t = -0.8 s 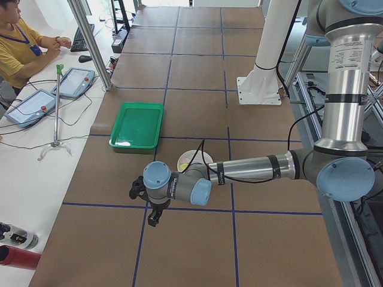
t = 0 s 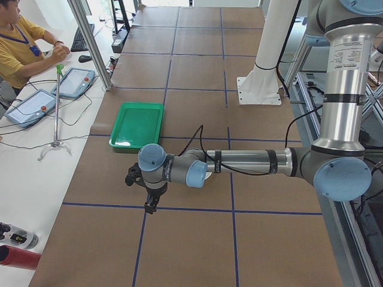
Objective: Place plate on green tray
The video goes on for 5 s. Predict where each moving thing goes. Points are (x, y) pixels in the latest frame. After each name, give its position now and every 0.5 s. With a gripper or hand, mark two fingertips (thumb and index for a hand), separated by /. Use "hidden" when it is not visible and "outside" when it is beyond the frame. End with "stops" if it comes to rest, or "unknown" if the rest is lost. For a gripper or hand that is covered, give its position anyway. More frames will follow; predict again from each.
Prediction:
white plate with yellow utensil: (195, 166) (195, 166) (195, 166) (195, 166) (195, 166) (195, 166) (179, 149) (163, 131) (147, 113) (143, 115) (140, 120)
black robot gripper: (148, 213)/(150, 208) (159, 208)/(161, 202) (170, 203)/(172, 196) (181, 198)/(182, 191) (188, 194)/(189, 188) (196, 190)/(196, 184) (180, 169)/(180, 164) (163, 148)/(163, 144) (146, 127)/(146, 124) (145, 127)/(146, 124) (147, 130)/(147, 126)
human hand on the left: (62, 47)/(68, 50) (62, 47)/(68, 51) (63, 48)/(68, 52) (63, 48)/(67, 51) (58, 42)/(63, 45) (54, 37)/(59, 40) (57, 41)/(62, 44) (60, 45)/(65, 48) (63, 49)/(69, 52) stops
human hand on the right: (63, 47)/(69, 52) (60, 48)/(66, 53) (58, 49)/(63, 54) (56, 50)/(60, 56) (54, 53)/(57, 58) (52, 55)/(55, 60) (52, 54)/(56, 59) (53, 53)/(57, 58) stops

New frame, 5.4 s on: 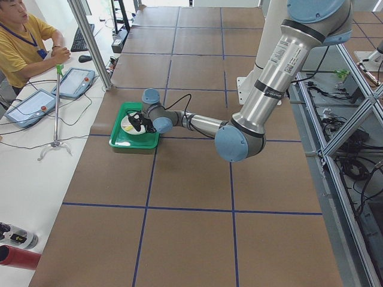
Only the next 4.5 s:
black robot gripper: (148, 132)/(148, 128) (152, 140)/(152, 136) (156, 148)/(157, 144) (158, 164)/(160, 160) (159, 189)/(160, 184) (160, 213)/(161, 208) (163, 213)/(164, 208) (166, 213)/(167, 207) (169, 213)/(169, 207) (165, 213)/(166, 207)
human hand on the left: (64, 48)/(69, 51) (64, 48)/(69, 51) (63, 47)/(68, 50) (64, 47)/(69, 50) (65, 47)/(70, 49) (66, 47)/(72, 48) (65, 47)/(71, 47) (64, 48)/(69, 49) (62, 48)/(67, 52) (34, 74)/(35, 78)

